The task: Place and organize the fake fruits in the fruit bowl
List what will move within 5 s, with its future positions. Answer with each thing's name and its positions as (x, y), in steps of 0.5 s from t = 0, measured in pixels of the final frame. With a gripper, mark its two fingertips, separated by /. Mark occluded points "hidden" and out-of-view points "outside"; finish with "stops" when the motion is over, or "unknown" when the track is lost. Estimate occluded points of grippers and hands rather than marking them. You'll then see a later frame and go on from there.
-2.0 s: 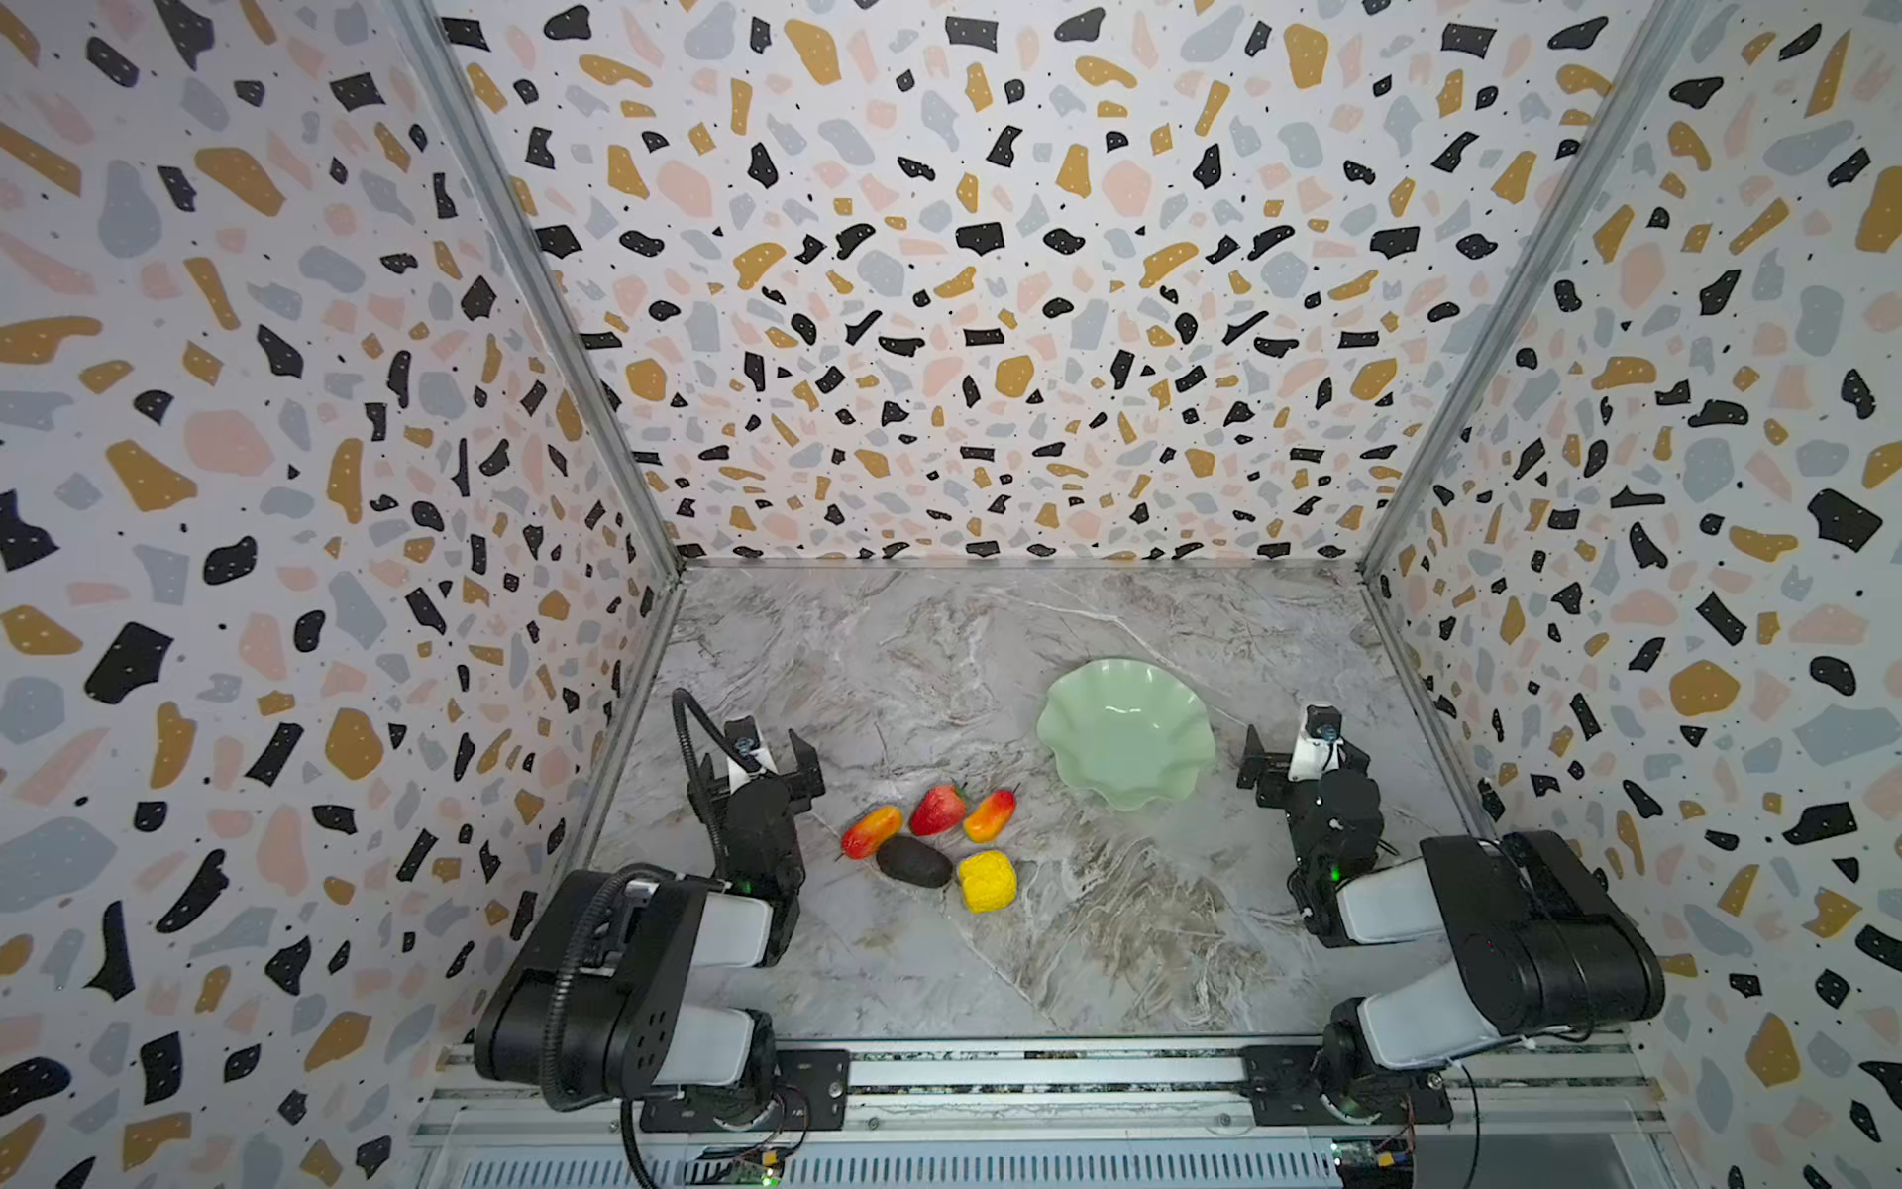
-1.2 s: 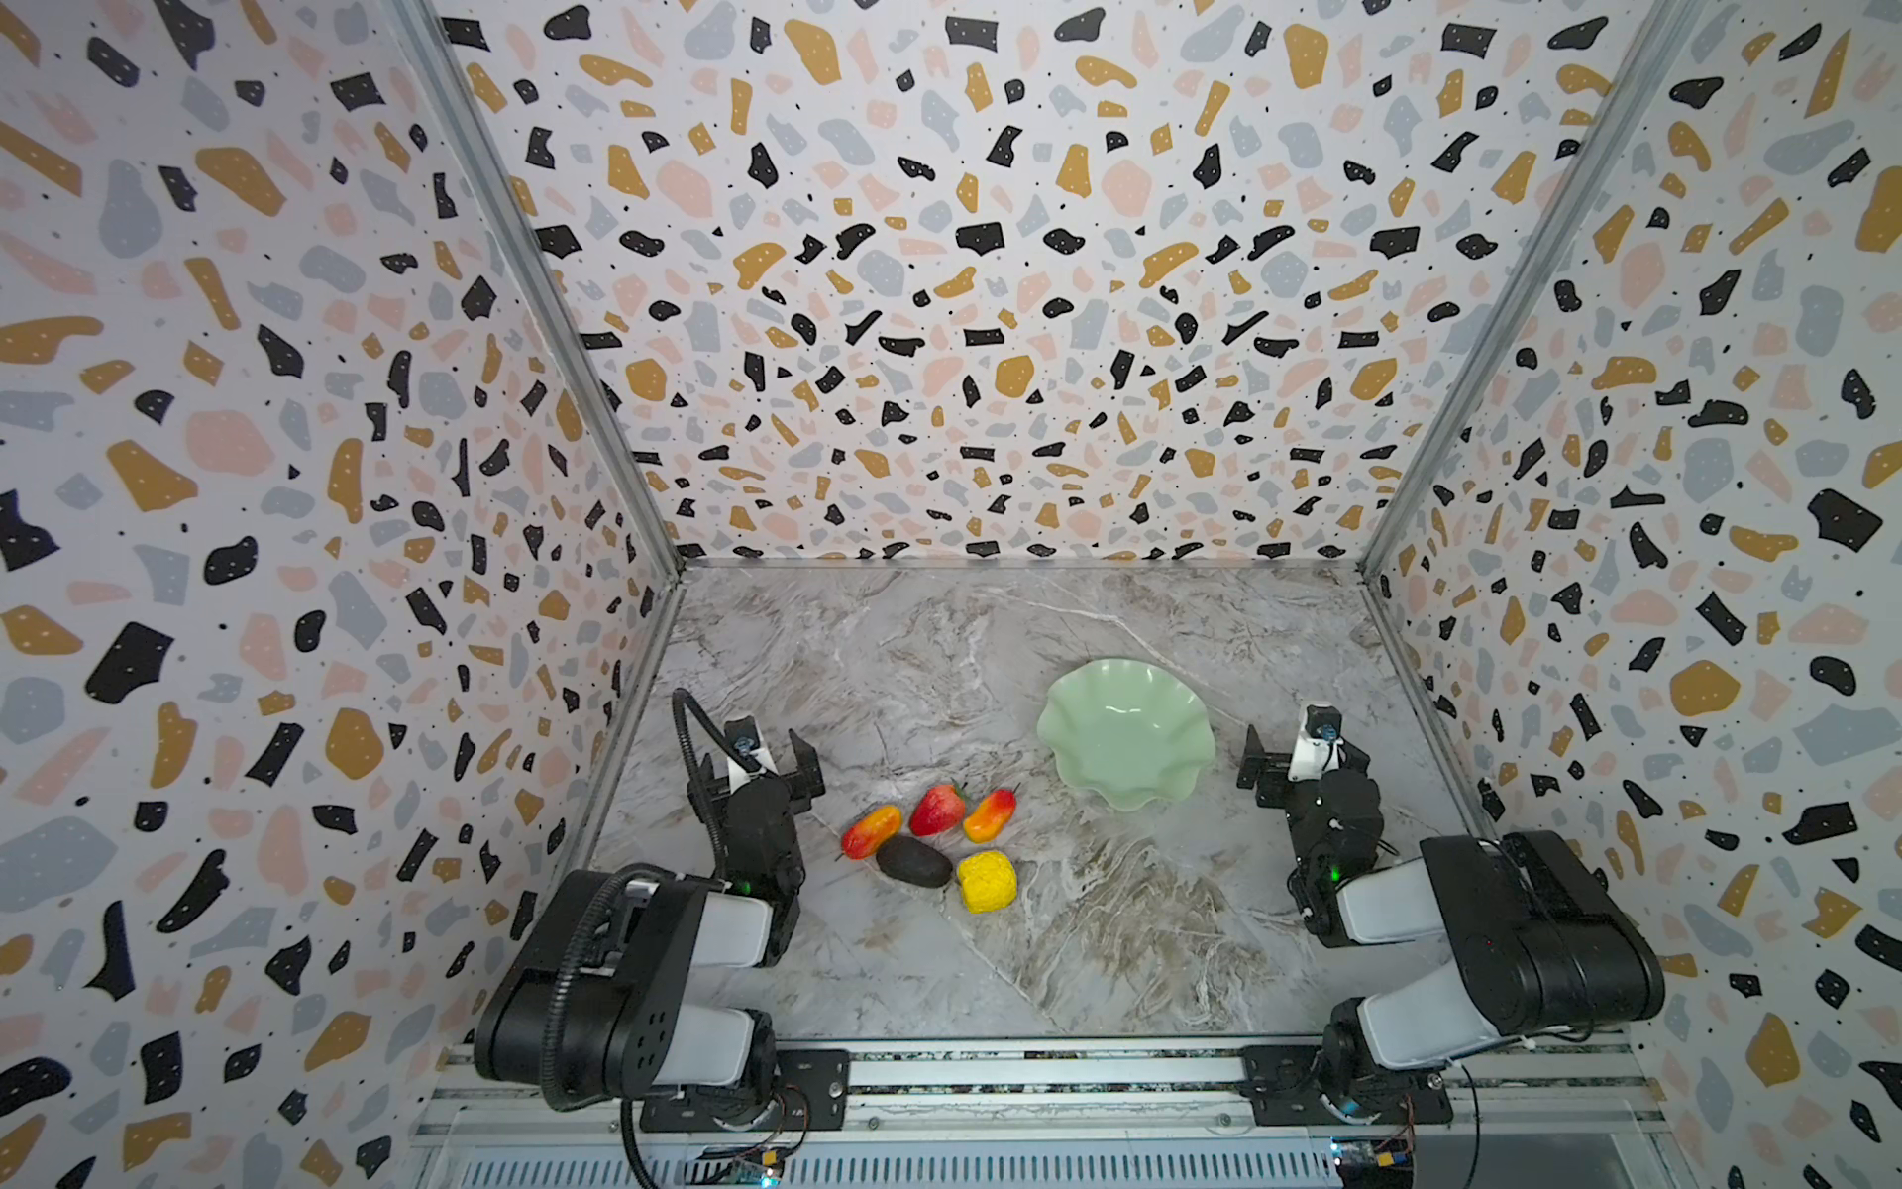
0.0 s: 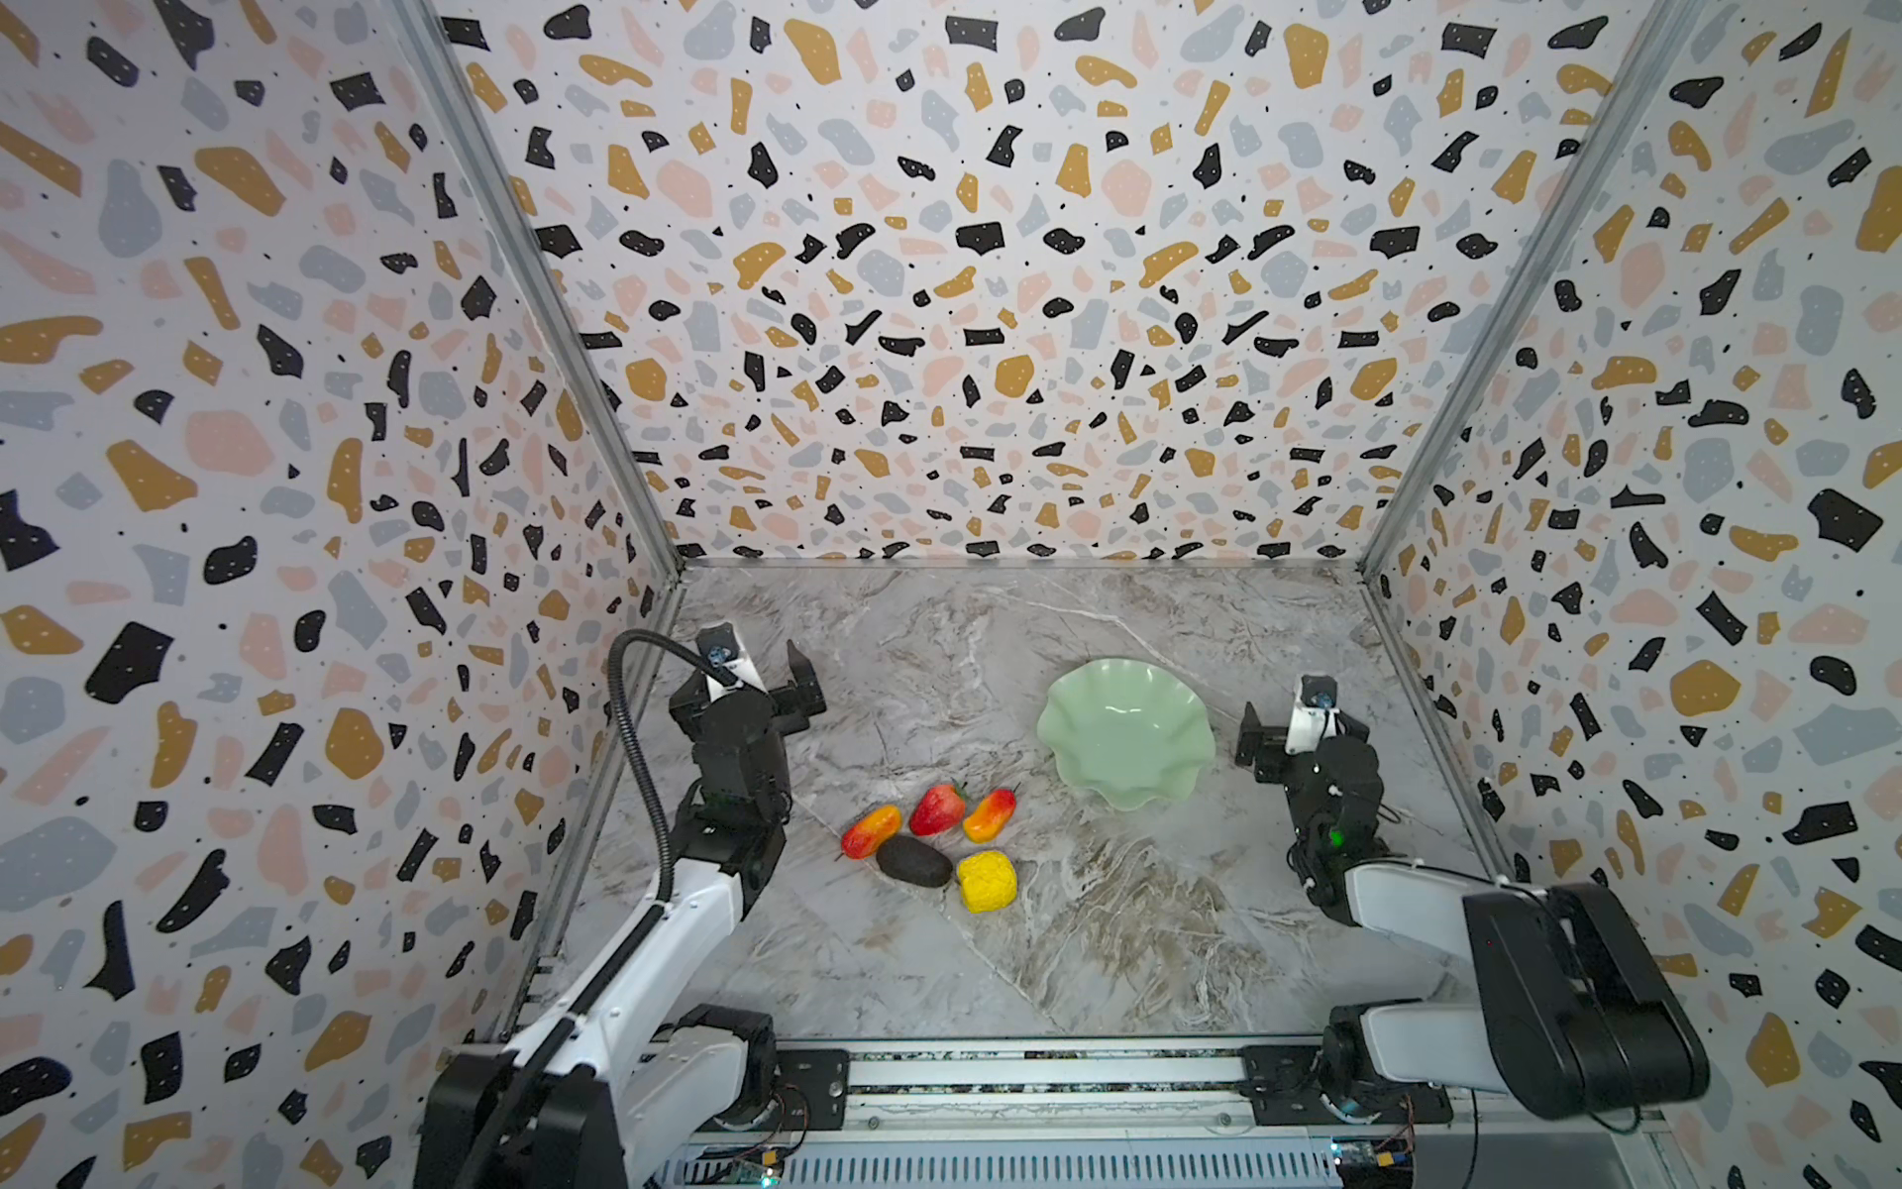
yellow lemon: (987, 880) (987, 880) (987, 880) (987, 880) (987, 880) (993, 859) (1055, 782) (1119, 707) stops
left gripper: (693, 666)/(790, 642) (684, 639)/(790, 636) (720, 688)/(814, 685) (736, 709)/(825, 706) stops
right gripper: (1248, 704)/(1340, 710) (1067, 672)/(1159, 609) (1012, 833)/(1038, 756) (982, 904)/(988, 832) (979, 904)/(983, 845) (988, 881)/(991, 830) (1048, 804)/(1068, 764) (1107, 730)/(1146, 702) stops

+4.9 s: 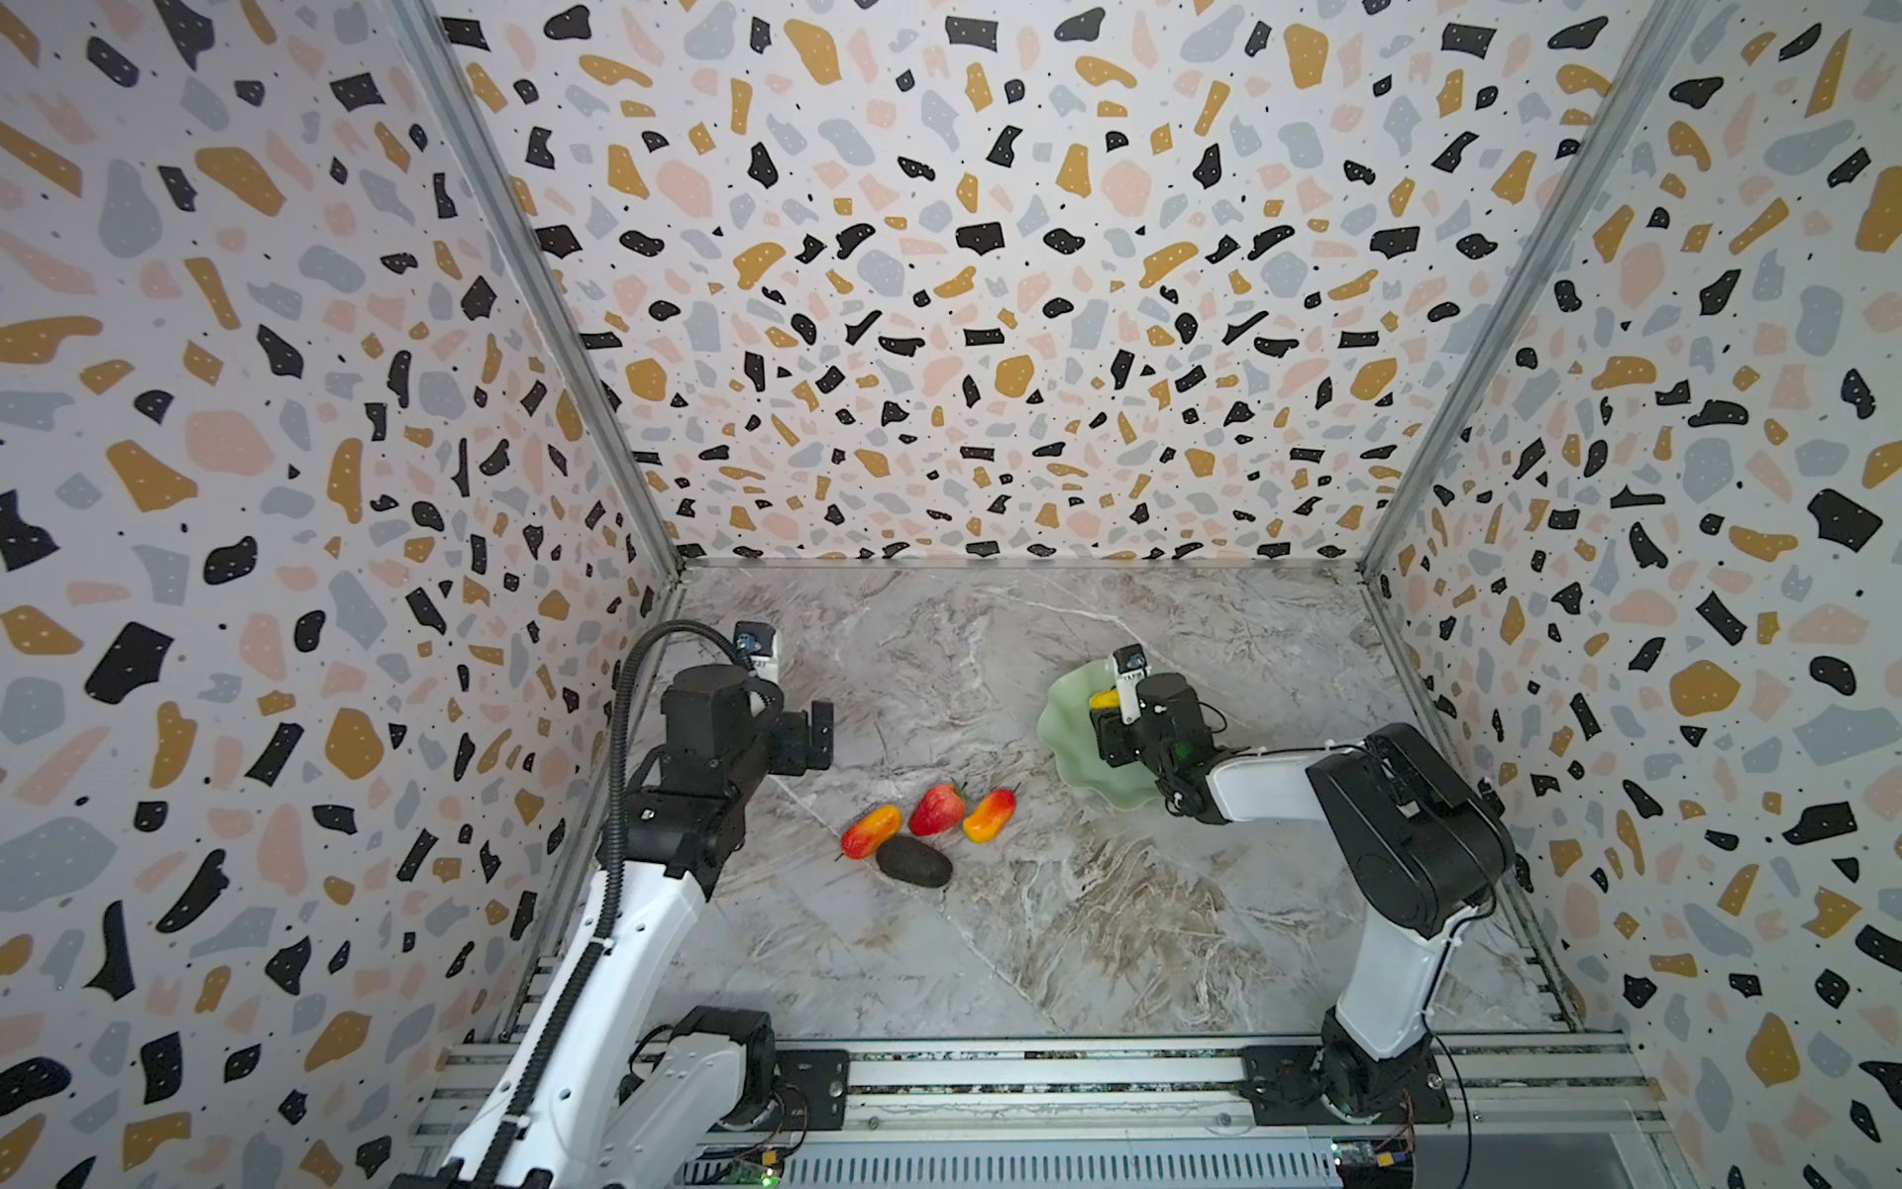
small red-orange mango: (990, 814) (990, 814) (990, 814) (990, 814) (990, 814) (988, 820) (987, 823) (1013, 796) (1129, 718) (1160, 702) (1149, 716)
right gripper: (1097, 725)/(1141, 713) (1094, 725)/(1148, 711) (1092, 711)/(1166, 697) (1033, 790)/(1077, 727) (999, 847)/(1008, 768) (994, 847)/(992, 792) (993, 841)/(990, 800) (1019, 814)/(1023, 775) (1122, 736)/(1147, 711) (1146, 715)/(1179, 696) (1135, 722)/(1168, 706)

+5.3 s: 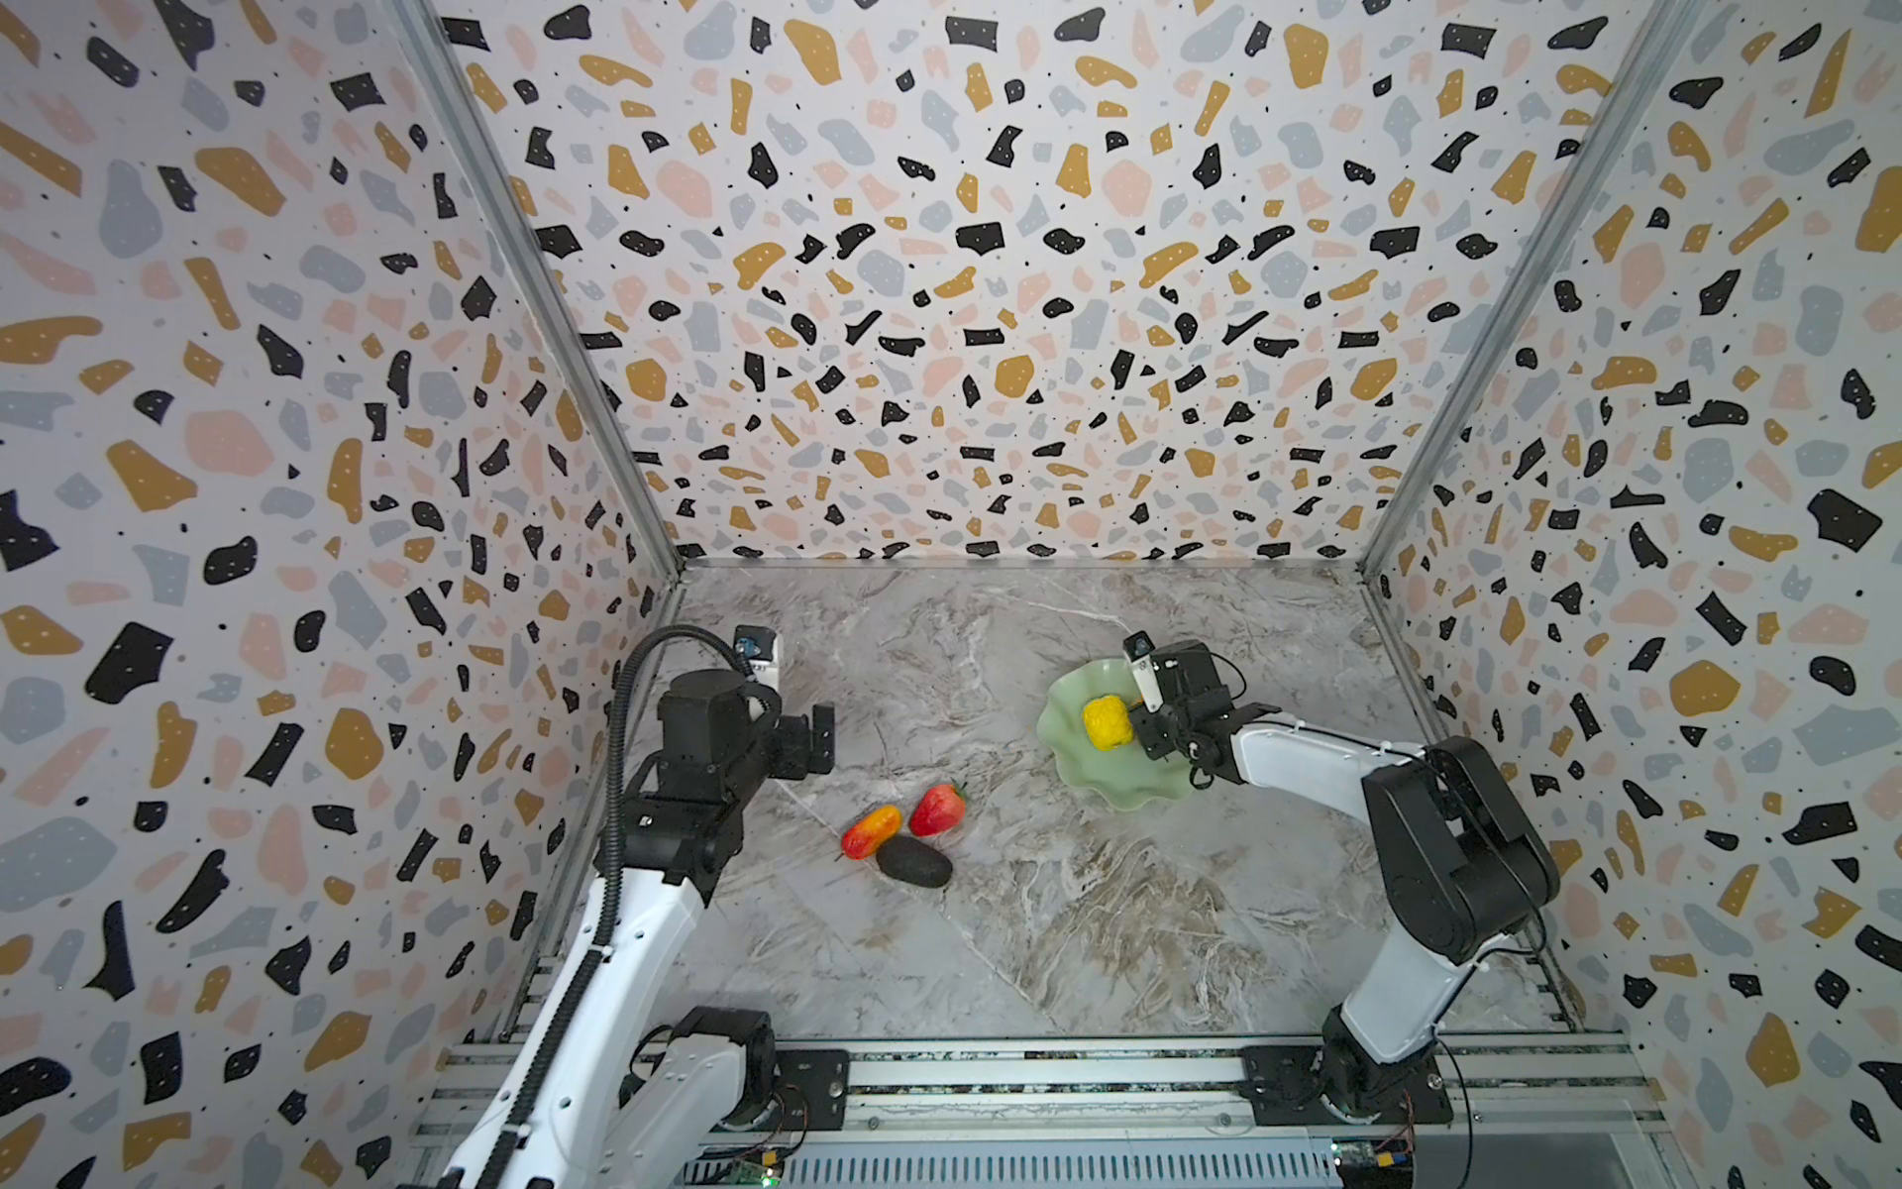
red strawberry: (936, 809) (936, 809) (936, 809) (936, 809) (931, 812) (926, 816) (923, 814) (921, 807) (921, 806) (954, 784) (1045, 732)
right gripper: (1132, 725)/(1165, 710) (1103, 726)/(1150, 698) (1007, 777)/(1042, 708) (965, 842)/(963, 757) (957, 849)/(948, 768) (950, 847)/(942, 768) (938, 842)/(935, 767) (933, 833)/(932, 770) (933, 829)/(930, 779) (964, 807)/(968, 757) (1049, 755)/(1069, 709)

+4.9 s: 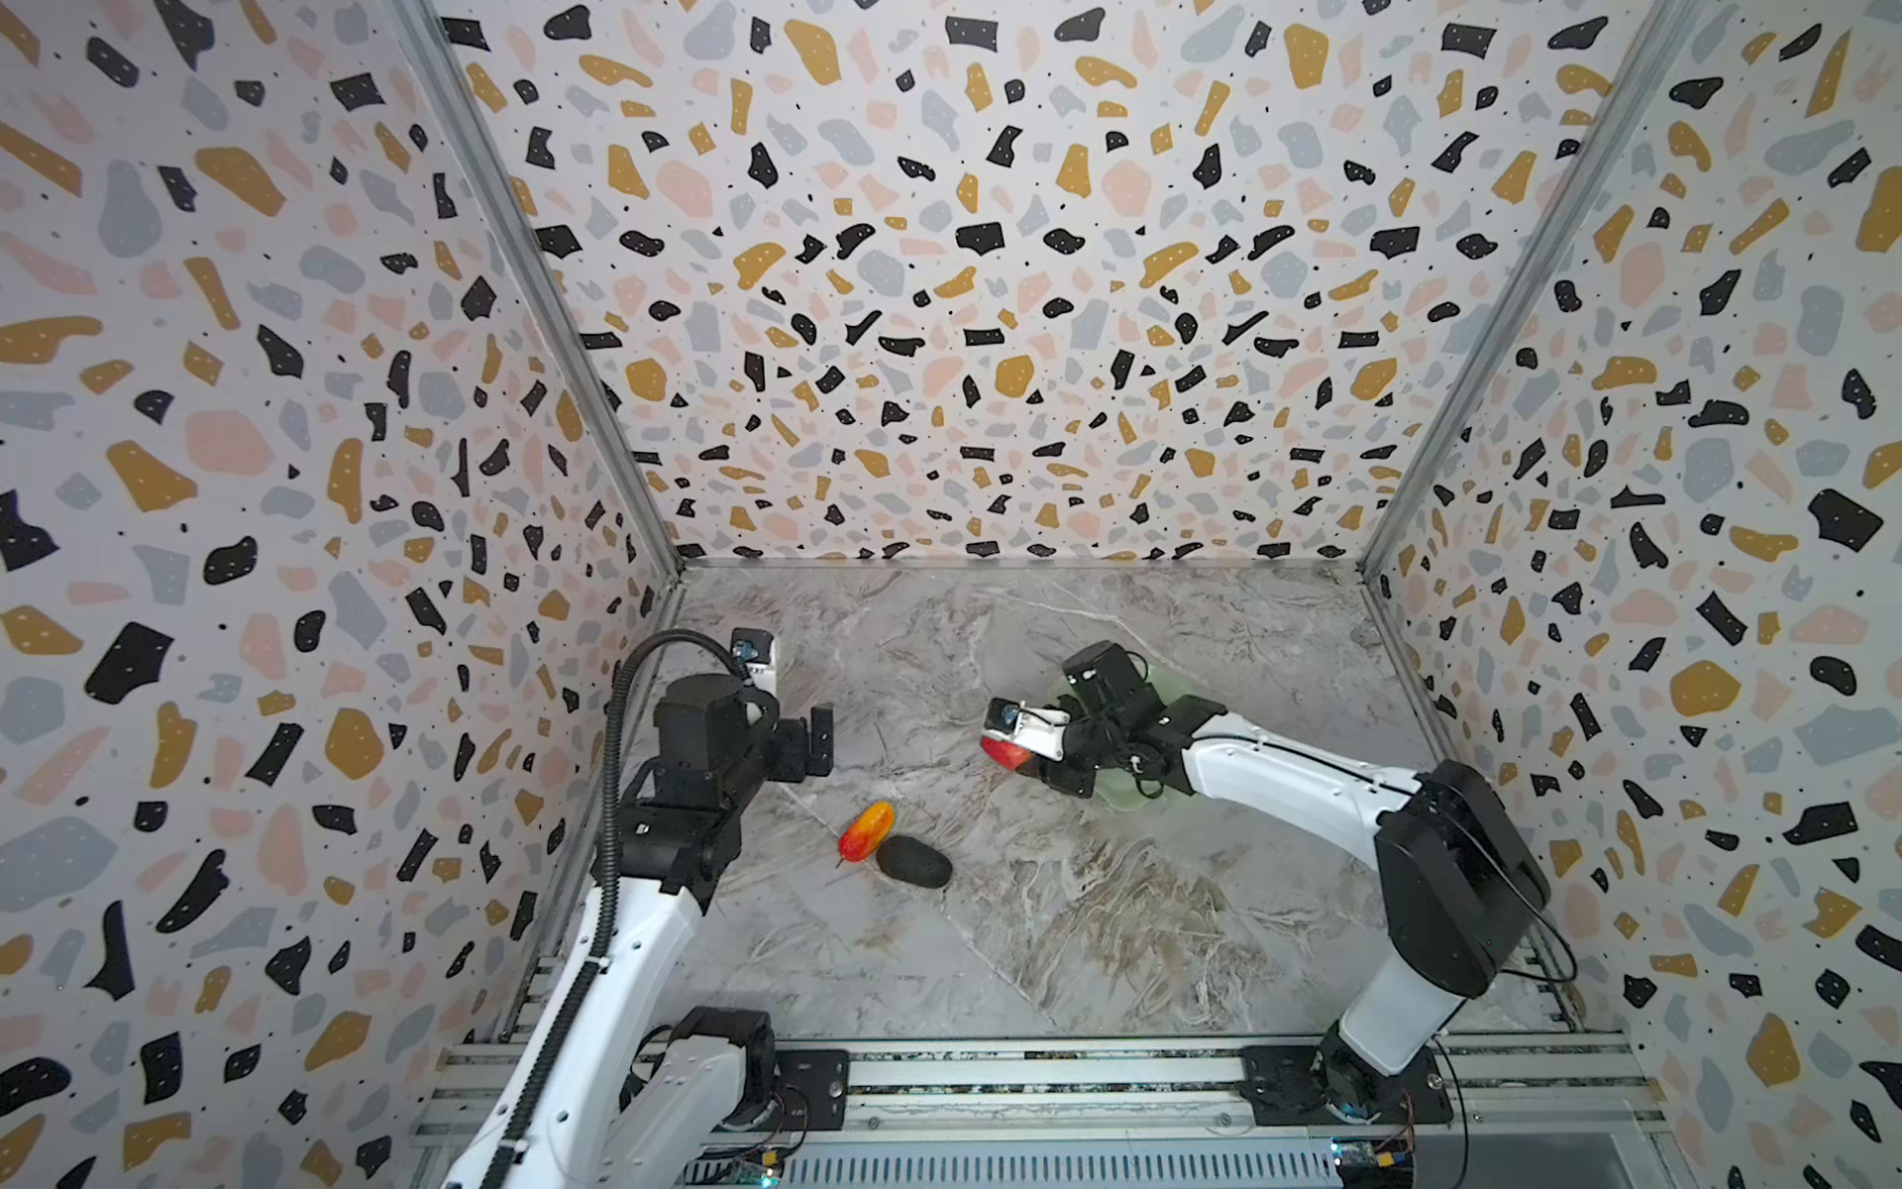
red strawberry: (1010, 746) (1133, 729) (1179, 737) (1168, 743) (1164, 747) (1162, 749) (1162, 749) (1162, 749) (1162, 749) hidden hidden
dark avocado: (912, 862) (912, 862) (912, 862) (912, 862) (912, 862) (912, 862) (912, 862) (912, 862) (907, 862) (970, 818) (1082, 744)
right gripper: (1016, 770)/(1031, 719) (1124, 748)/(1156, 711) (1164, 752)/(1201, 722) (1156, 753)/(1198, 720) (1073, 795)/(1108, 737) (954, 859)/(969, 767) (917, 871)/(938, 802) (899, 878)/(921, 825) (897, 878)/(916, 835) (960, 833)/(983, 797) (1070, 759)/(1102, 729)

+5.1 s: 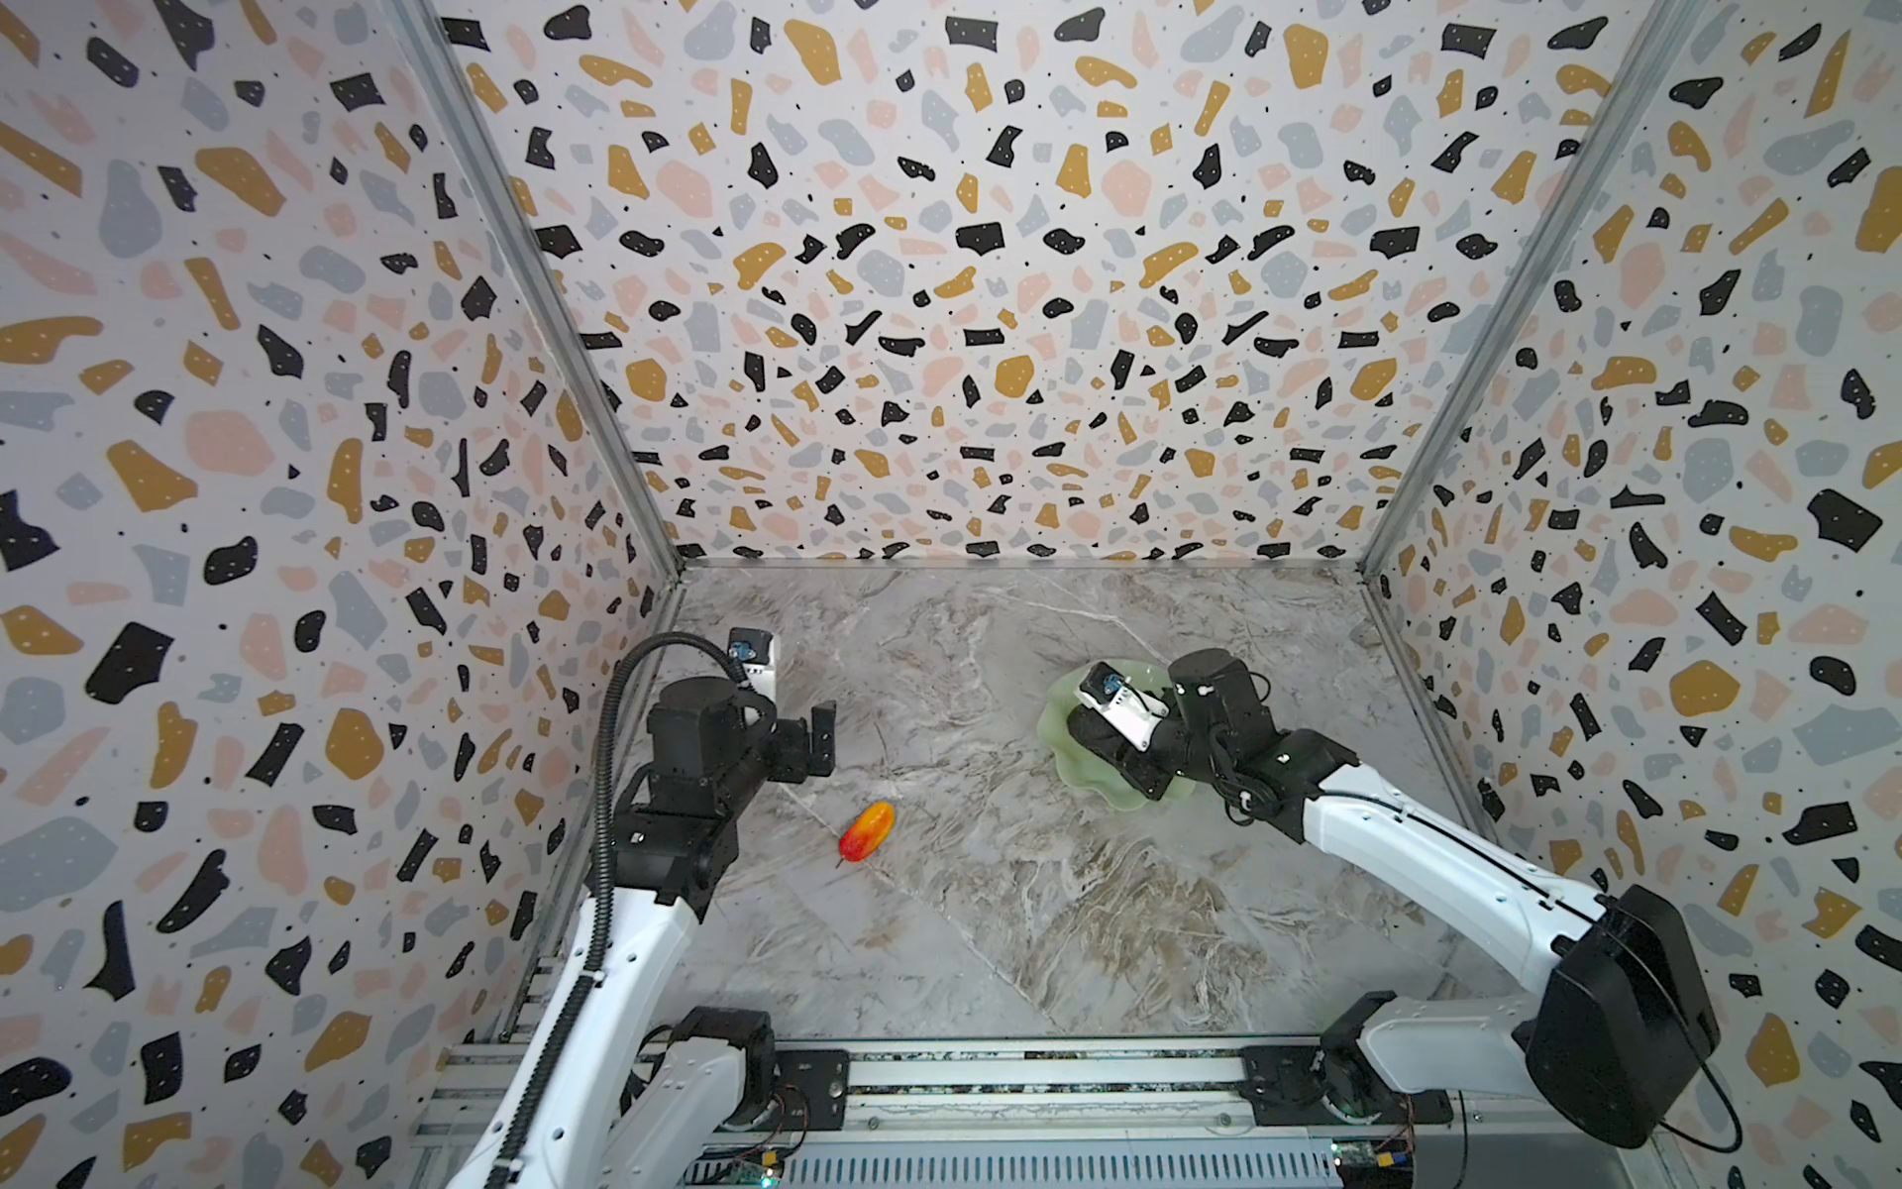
large red-orange mango: (865, 829) (865, 829) (865, 829) (865, 829) (865, 829) (865, 829) (866, 832) (875, 841) (936, 804) (1059, 706) (1134, 672)
right gripper: (1085, 749)/(1117, 719) (1091, 764)/(1121, 736) (1086, 767)/(1120, 739) (1075, 755)/(1123, 716) (1026, 758)/(1072, 686) (926, 853)/(922, 766) (880, 866)/(865, 797) (881, 869)/(872, 817) (935, 828)/(940, 784) (1045, 728)/(1078, 693) (1119, 690)/(1154, 663)

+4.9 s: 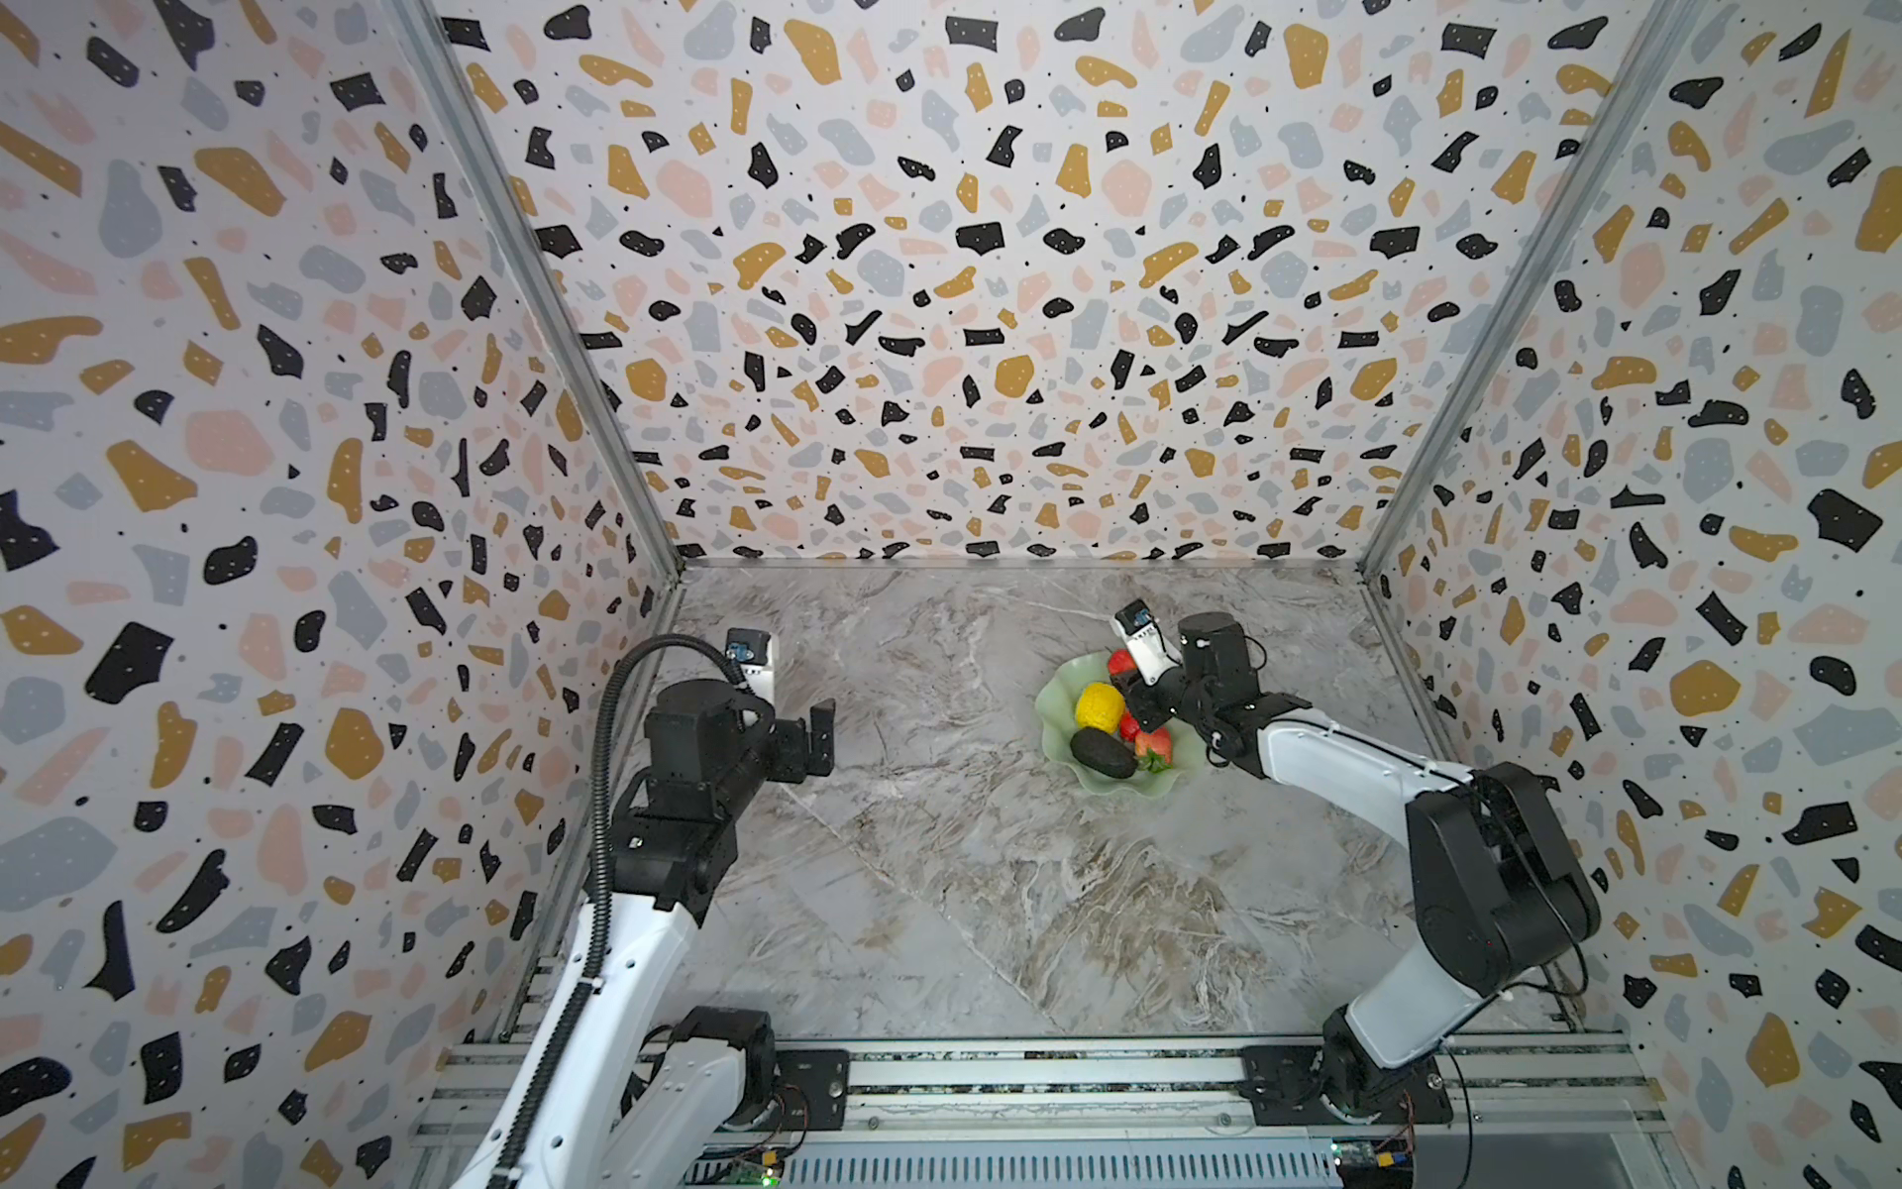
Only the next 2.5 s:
left gripper: (734, 707)/(823, 704) (734, 707)/(823, 704) (734, 707)/(823, 704) (726, 711)/(816, 702) (696, 731)/(787, 697) (698, 762)/(785, 735)
right gripper: (1117, 690)/(1153, 663) (1129, 690)/(1162, 666) (1129, 693)/(1182, 666) (1197, 694)/(1287, 678) (1284, 743)/(1376, 771) (1256, 729)/(1345, 745)

